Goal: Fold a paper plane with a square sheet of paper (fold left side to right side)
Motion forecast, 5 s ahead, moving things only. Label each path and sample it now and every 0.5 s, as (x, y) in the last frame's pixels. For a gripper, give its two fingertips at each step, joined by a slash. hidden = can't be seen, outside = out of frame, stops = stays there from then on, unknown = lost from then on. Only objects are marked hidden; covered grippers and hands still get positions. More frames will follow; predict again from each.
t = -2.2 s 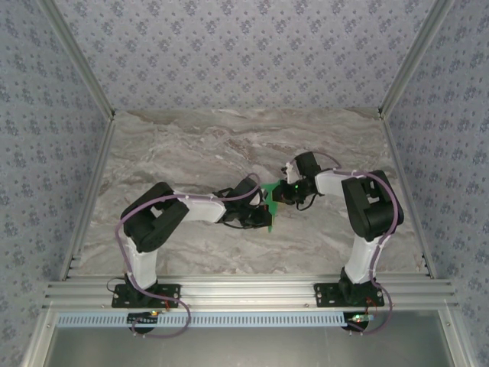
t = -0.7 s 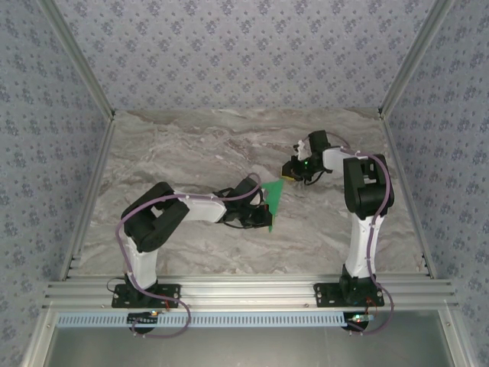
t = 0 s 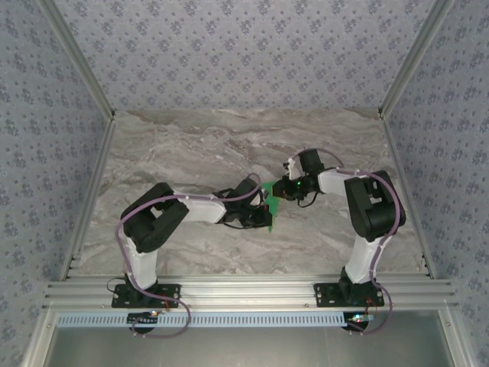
green paper sheet: (270, 200) (271, 201) (271, 201) (271, 201) (271, 201) (271, 201) (271, 201) (263, 200) (259, 199) (265, 204) (272, 209)
robot's left gripper: (270, 225)/(270, 225) (264, 228)/(265, 228) (274, 227)/(276, 227) (271, 228)/(273, 228) (269, 231)/(269, 231) (256, 237)/(257, 237) (216, 198)/(230, 196) (202, 204)/(218, 201) (199, 204)/(215, 201) (190, 201)/(210, 197) (184, 203)/(205, 199)
robot's right gripper: (271, 194)/(273, 195) (272, 197)/(273, 198) (271, 197)/(273, 198) (272, 197)/(273, 198) (272, 197)/(273, 198) (270, 194)/(275, 196) (266, 198)/(282, 196) (278, 204)/(280, 203) (269, 205)/(270, 205) (275, 207)/(287, 205) (270, 219)/(286, 217)

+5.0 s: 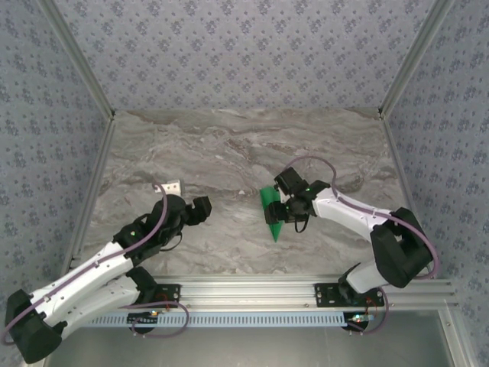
green paper sheet: (272, 209) (271, 209) (270, 209) (266, 159) (267, 161) (266, 163) stops
robot's left gripper: (184, 203)/(205, 199) (183, 205)/(204, 200) (182, 205)/(204, 200) (178, 207)/(202, 203) (177, 209)/(202, 205) (177, 209)/(202, 206) (168, 207)/(194, 202) (148, 203)/(171, 189) (119, 201)/(145, 188) (126, 196)/(153, 189) (135, 185)/(160, 181)
robot's right gripper: (270, 219)/(286, 218) (269, 224)/(279, 223) (271, 222)/(272, 222) (268, 171)/(268, 171) (269, 175)/(270, 175) (267, 176)/(270, 176) (266, 177)/(273, 176) (273, 169)/(289, 166) (326, 186)/(355, 191) (332, 187)/(358, 193) (325, 178)/(350, 180)

